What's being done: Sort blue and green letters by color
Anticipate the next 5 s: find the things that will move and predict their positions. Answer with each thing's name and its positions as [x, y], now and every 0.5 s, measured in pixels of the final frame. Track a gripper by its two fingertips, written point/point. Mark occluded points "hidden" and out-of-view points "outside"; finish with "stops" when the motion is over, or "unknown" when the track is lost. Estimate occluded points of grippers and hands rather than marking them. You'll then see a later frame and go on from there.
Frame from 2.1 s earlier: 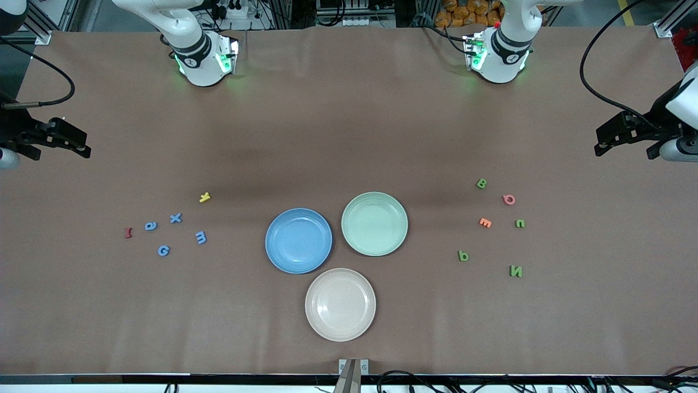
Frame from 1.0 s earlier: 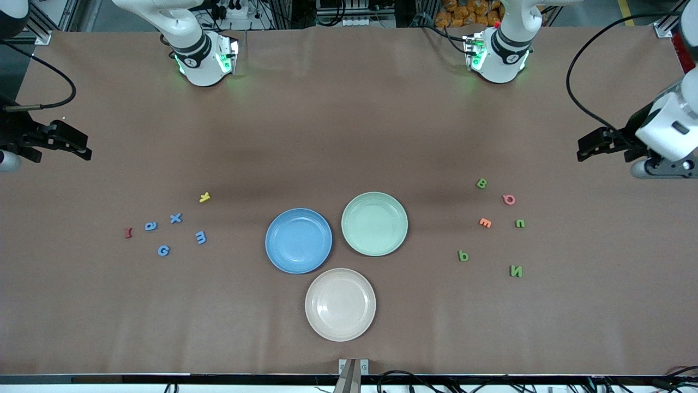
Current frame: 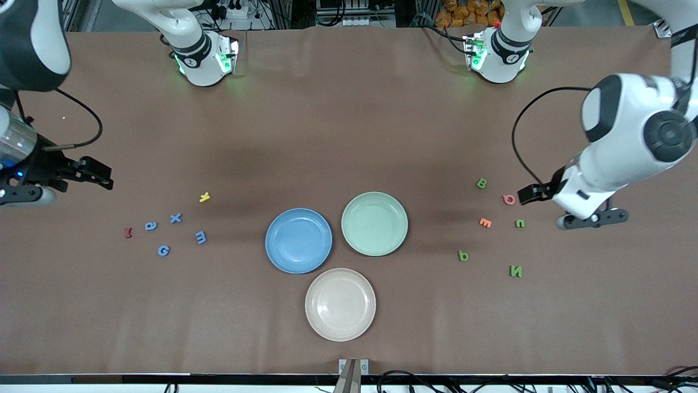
robot's left gripper: [524, 202]/[559, 197] [499, 229]/[532, 224] [492, 242]/[523, 233] [485, 252]/[513, 241] [476, 253]/[504, 243] [467, 258]/[494, 248] [462, 259]/[489, 250] [459, 257]/[486, 249] stops
robot's right gripper: [69, 188]/[111, 186] [95, 206]/[132, 202] [123, 221]/[156, 218] [143, 226]/[173, 223] [151, 224]/[180, 221] [155, 220]/[183, 218] [159, 218]/[186, 216] [168, 219]/[192, 217] [172, 220]/[185, 219] stops

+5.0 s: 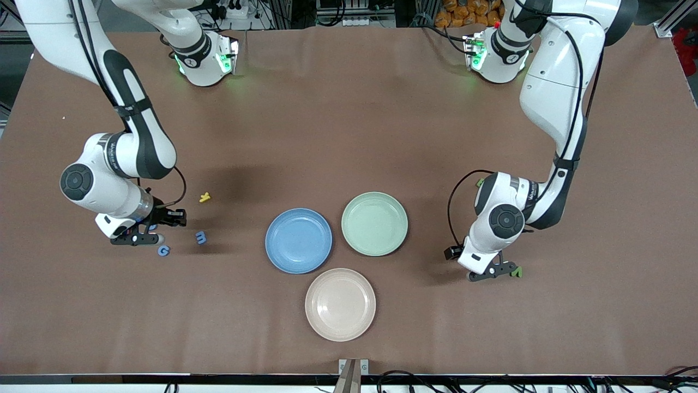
robot's left gripper: [454, 257]/[481, 249] [455, 259]/[482, 251] [453, 260]/[480, 253] [451, 260]/[479, 253] [454, 259]/[471, 255] [456, 259]/[464, 257] [443, 263]/[452, 260] [397, 243]/[405, 239] [383, 230]/[396, 225] [397, 235]/[424, 223] [433, 234]/[461, 223]
robot's right gripper: [174, 223]/[184, 223] [209, 225]/[220, 226] [257, 230]/[268, 231] [279, 237]/[291, 238] [275, 237]/[305, 237] [246, 255]/[277, 249] [198, 271]/[230, 264] [187, 264]/[217, 256] [189, 249]/[218, 239] [179, 242]/[207, 232] [181, 238]/[209, 229]

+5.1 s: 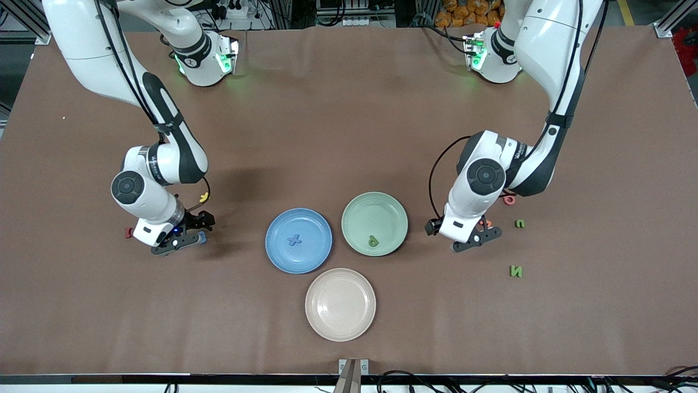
blue letter E: [201, 237] [201, 237] [201, 237] [201, 237] [208, 241] [228, 246] [262, 243] [279, 242] stops
robot's left gripper: [435, 232]/[463, 222] [448, 214]/[476, 209] [484, 219]/[513, 216] [512, 221]/[540, 218] [511, 227]/[539, 226] [513, 224]/[541, 223] [513, 223]/[540, 222] [509, 224]/[537, 223] [510, 224]/[536, 224] [518, 226]/[526, 226] [515, 233]/[523, 233]
robot's right gripper: [182, 237]/[210, 228] [185, 237]/[212, 228] [192, 238]/[211, 232] [200, 237]/[208, 235] [202, 240]/[210, 238] [221, 245]/[229, 244] [262, 238]/[270, 238] [282, 235]/[294, 235] [275, 237]/[304, 237] [240, 254]/[269, 250] [199, 263]/[229, 256]

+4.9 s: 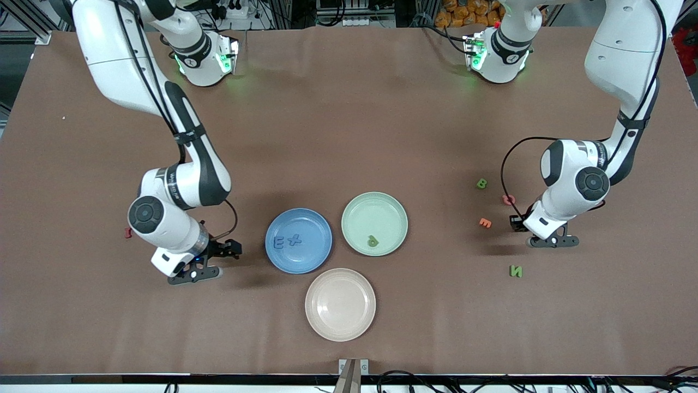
blue letter G: hidden hidden hidden [164, 250] [164, 250] [164, 250] [165, 250] [166, 251] [183, 251] [217, 250] [252, 247]
robot's left gripper: [518, 229]/[526, 229] [489, 243]/[496, 242] [440, 238]/[448, 235] [397, 223]/[405, 220] [395, 229]/[415, 220] [445, 256]/[470, 243] [479, 263]/[508, 255] [497, 268]/[527, 265] [503, 262]/[534, 266] [508, 264]/[538, 268] [507, 267]/[536, 272]
robot's right gripper: [207, 262]/[237, 256] [172, 263]/[202, 254] [140, 263]/[170, 253] [144, 256]/[173, 247] [146, 252]/[174, 244] [147, 251]/[175, 243] [157, 250]/[171, 246] [161, 250]/[172, 247] [167, 251]/[178, 249] [206, 253]/[218, 252] [248, 244]/[259, 245]

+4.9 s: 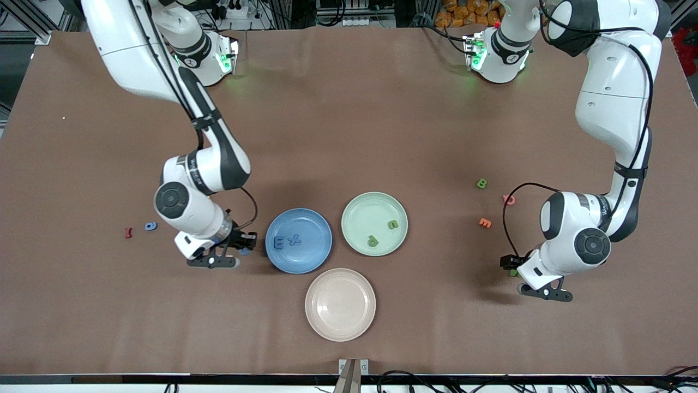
blue letter G: [244, 250] [280, 238] [301, 235] stops
green letter N: [516, 271] hidden hidden hidden hidden hidden hidden hidden hidden [394, 233] [394, 233]
robot's left gripper: [507, 267]/[537, 272] [505, 271]/[526, 271] [507, 273]/[518, 272] [493, 274]/[503, 272] [476, 271]/[486, 268] [436, 252]/[446, 247] [404, 231]/[414, 226] [404, 234]/[425, 221] [451, 236]/[478, 222] [473, 222]/[500, 209] [473, 209]/[498, 199]
robot's right gripper: [239, 247]/[250, 247] [271, 237]/[282, 238] [285, 230]/[304, 231] [272, 234]/[301, 235] [225, 243]/[255, 241] [183, 249]/[213, 245] [149, 252]/[180, 248] [123, 251]/[154, 247] [115, 243]/[145, 237] [124, 232]/[153, 227] [130, 230]/[158, 224]

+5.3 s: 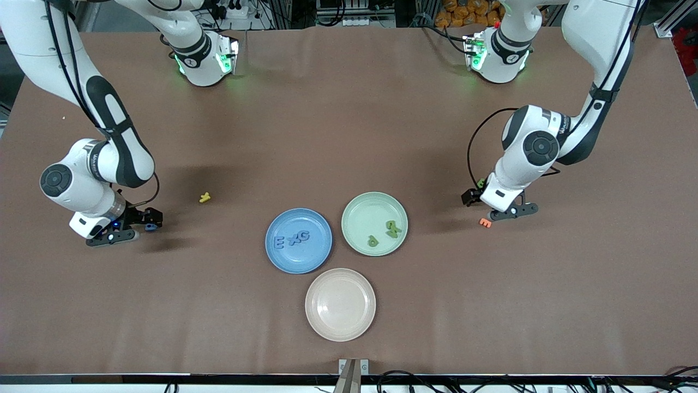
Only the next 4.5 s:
green capital letter B: [481, 183] hidden hidden hidden hidden hidden hidden hidden hidden [467, 224]
robot's left gripper: [469, 204]/[497, 199] [465, 190]/[493, 195] [467, 176]/[492, 190] [471, 178]/[495, 191] [471, 177]/[495, 190] [471, 175]/[495, 188] [479, 181]/[492, 187] [481, 182]/[488, 186] [472, 197]/[480, 199] [462, 221]/[470, 222]
robot's right gripper: [131, 230]/[159, 224] [134, 230]/[162, 225] [136, 230]/[163, 225] [145, 231]/[156, 229] [147, 231]/[157, 229] [156, 237]/[167, 236] [201, 242]/[212, 242] [246, 238]/[257, 238] [280, 239]/[292, 240] [282, 236]/[306, 237]

